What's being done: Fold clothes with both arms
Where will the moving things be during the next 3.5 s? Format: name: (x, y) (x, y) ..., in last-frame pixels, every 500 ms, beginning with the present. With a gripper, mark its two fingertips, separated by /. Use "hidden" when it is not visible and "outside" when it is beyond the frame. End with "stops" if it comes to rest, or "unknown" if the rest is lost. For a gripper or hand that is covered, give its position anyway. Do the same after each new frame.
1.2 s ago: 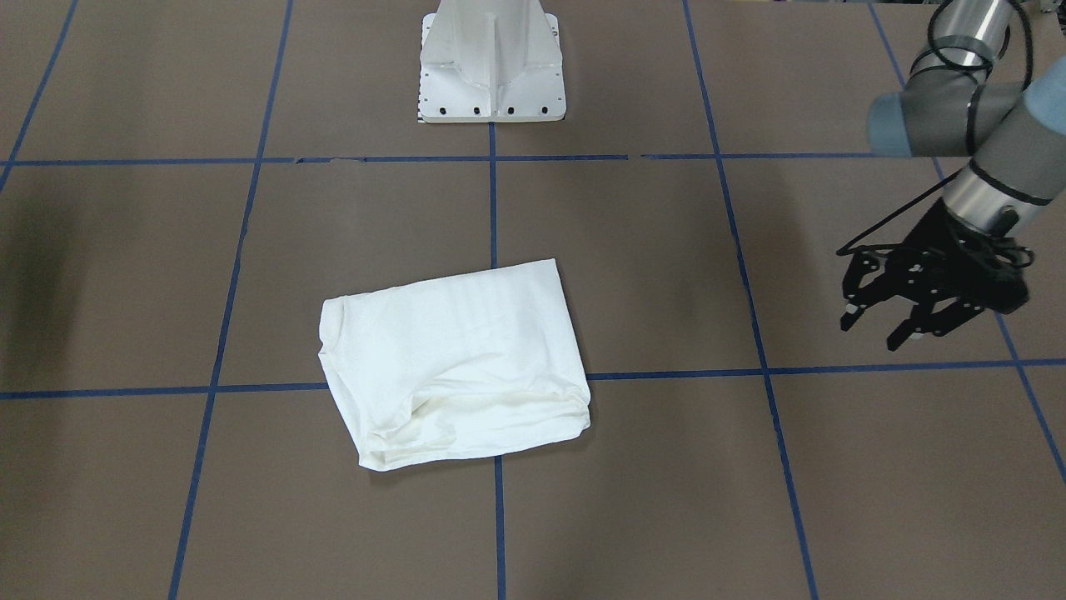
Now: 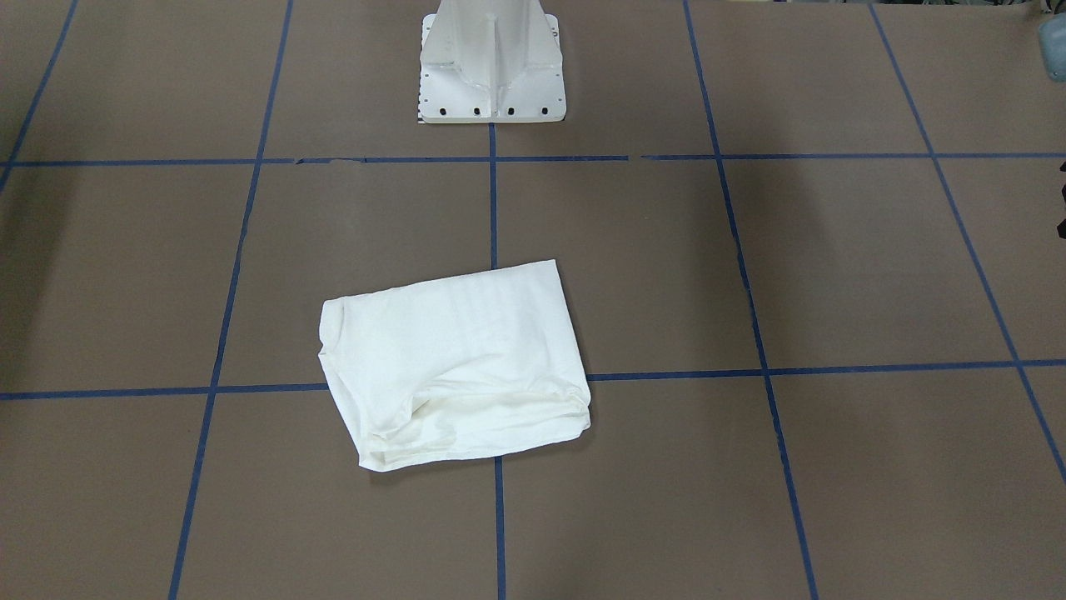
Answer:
robot's left gripper: outside/(1060, 234) outside outside outside outside outside stops

